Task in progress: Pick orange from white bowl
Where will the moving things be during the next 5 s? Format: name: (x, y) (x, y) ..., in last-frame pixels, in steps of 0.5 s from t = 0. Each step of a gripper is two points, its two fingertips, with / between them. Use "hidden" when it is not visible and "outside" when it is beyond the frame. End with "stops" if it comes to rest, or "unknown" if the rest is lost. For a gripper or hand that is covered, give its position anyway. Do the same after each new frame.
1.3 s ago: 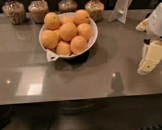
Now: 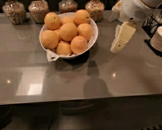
robot gripper: (113, 51)/(113, 10) (100, 44)/(101, 6) (97, 42)/(98, 4) (90, 39)/(92, 3) (82, 36)/(84, 4) (73, 32)/(74, 6) (65, 29)/(65, 9) (63, 34)/(63, 12) (63, 37)/(63, 14) (63, 39)/(63, 17) (64, 42)/(64, 20)

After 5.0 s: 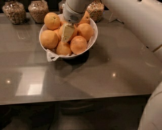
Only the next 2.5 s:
orange: (68, 32) (68, 32) (68, 32) (69, 31) (69, 28) (70, 24)
robot gripper: (64, 42)/(64, 20) (66, 42)/(67, 23) (67, 42)/(69, 25) (68, 41)/(70, 24) (69, 38)/(71, 19) (70, 35)/(71, 15)

